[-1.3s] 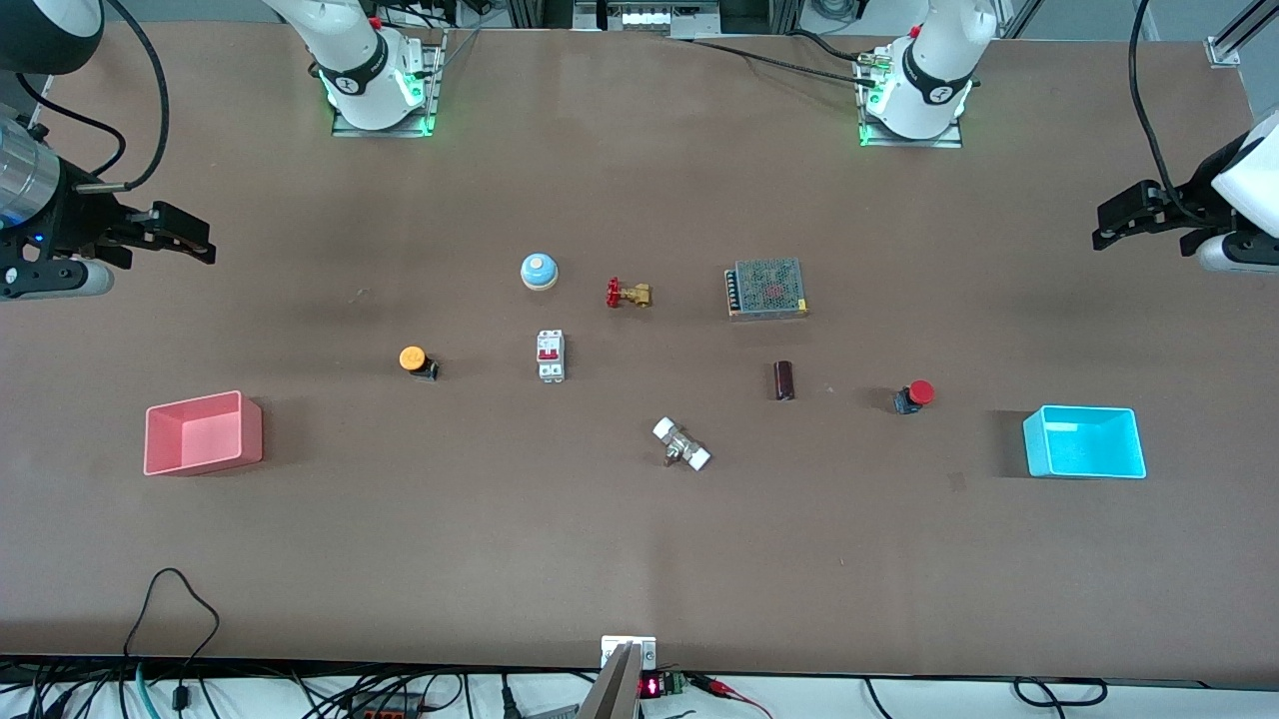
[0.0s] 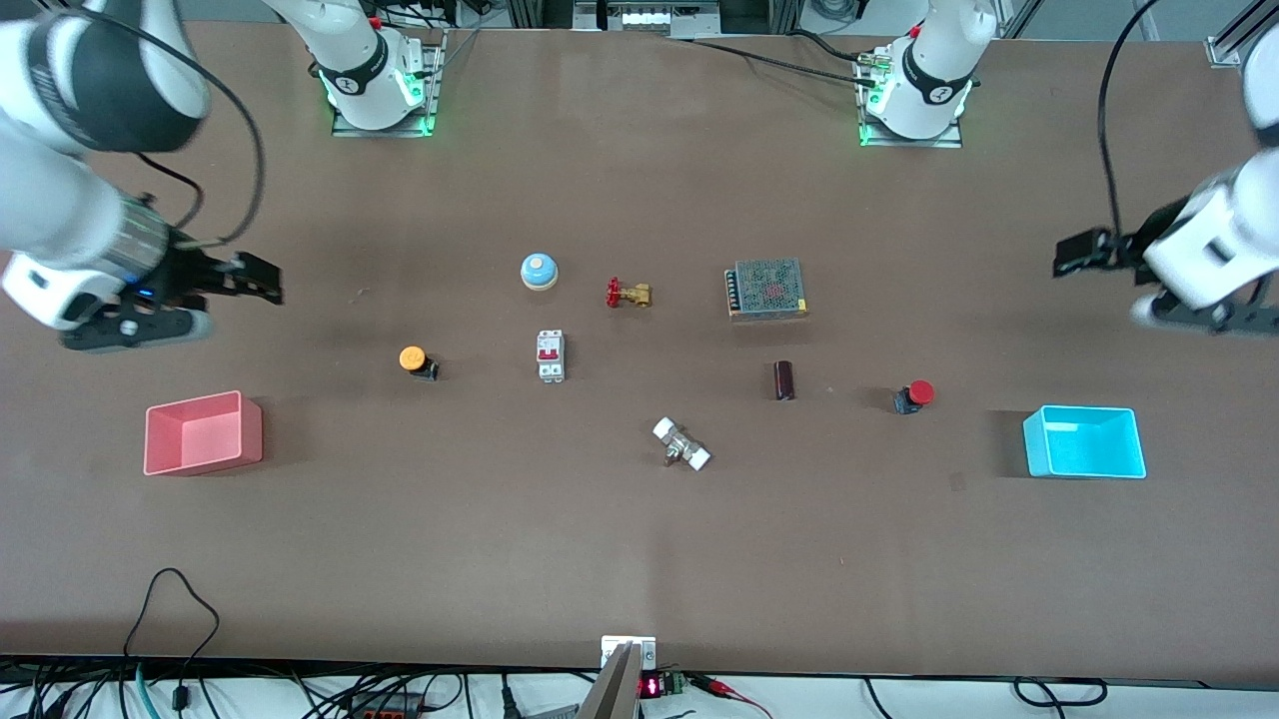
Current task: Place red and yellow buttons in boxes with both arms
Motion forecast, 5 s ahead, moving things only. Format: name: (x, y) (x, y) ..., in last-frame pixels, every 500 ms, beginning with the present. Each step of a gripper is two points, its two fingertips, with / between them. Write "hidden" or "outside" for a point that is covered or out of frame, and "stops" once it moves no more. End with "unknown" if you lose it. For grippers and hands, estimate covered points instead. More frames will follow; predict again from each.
yellow push button: (418, 362) (418, 362) (418, 362) (418, 362) (418, 362) (418, 362) (418, 362) (414, 362) (316, 385) (219, 408) (172, 423)
robot's left gripper: (1055, 271)/(1129, 279) (956, 361)/(1020, 369) (908, 410)/(965, 414) (886, 407)/(939, 409) (887, 406)/(921, 406) (900, 412)/(922, 412) (997, 422)/(1022, 424) (1088, 439)/(1113, 440) (1073, 454)/(1096, 454) (1066, 448)/(1089, 448) (1060, 450)/(1108, 450)
robot's right gripper: (207, 308)/(277, 298) (299, 333)/(360, 332) (362, 357)/(418, 354) (388, 369)/(440, 366) (390, 365)/(442, 361) (395, 364)/(444, 360) (408, 366)/(434, 363) (408, 370)/(429, 367) (283, 370)/(308, 364) (145, 395)/(170, 387) (173, 435)/(196, 427)

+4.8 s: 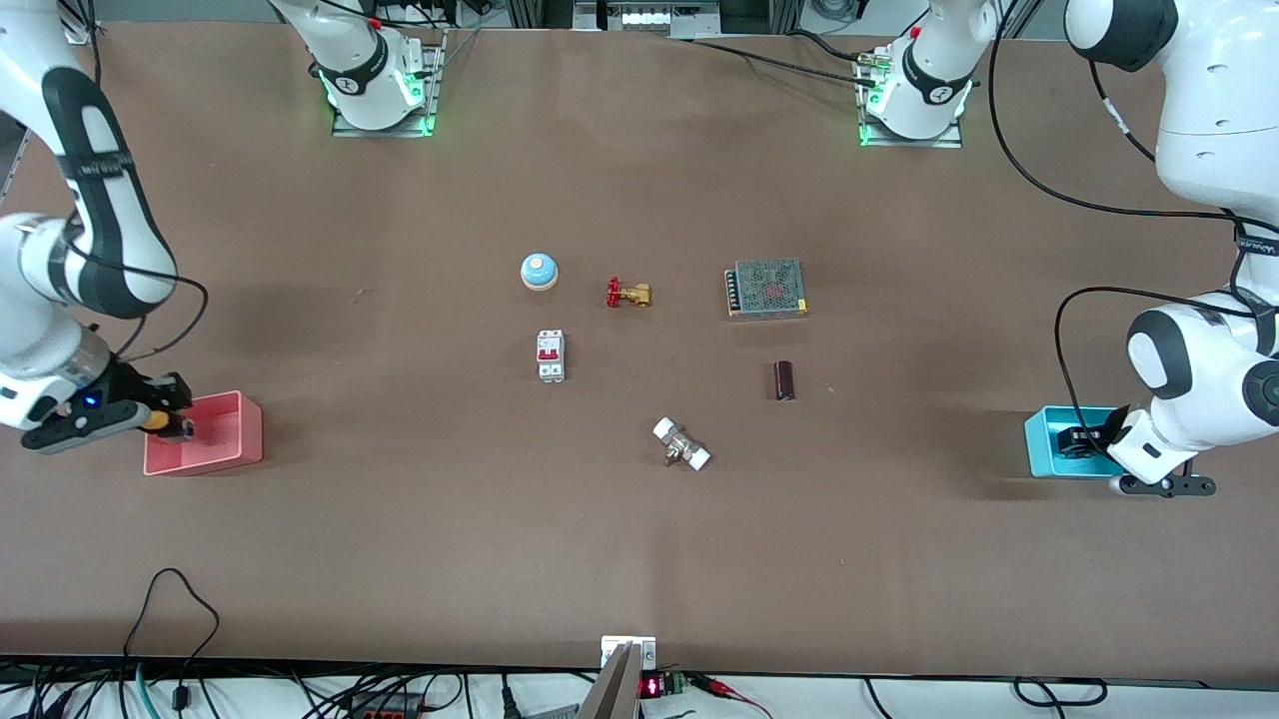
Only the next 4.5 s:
yellow push button: (164, 421) (184, 426) (198, 427) stops
robot's left gripper: (1062, 449)/(1096, 449) (1074, 450)/(1131, 451) (1088, 412)/(1152, 415) (1057, 344)/(1130, 342) (1050, 295)/(1131, 300) (1047, 260)/(1126, 265) (1056, 257)/(1138, 261) (1079, 239)/(1163, 241) (1065, 246)/(1149, 250) (1074, 268)/(1158, 272)
robot's right gripper: (153, 428)/(177, 420) (181, 435)/(203, 428) (193, 433)/(214, 426) (187, 434)/(223, 422) (178, 435)/(227, 419) (149, 433)/(207, 415) (142, 332)/(216, 317) (153, 245)/(234, 244) (141, 256)/(216, 257) (143, 254)/(219, 255)

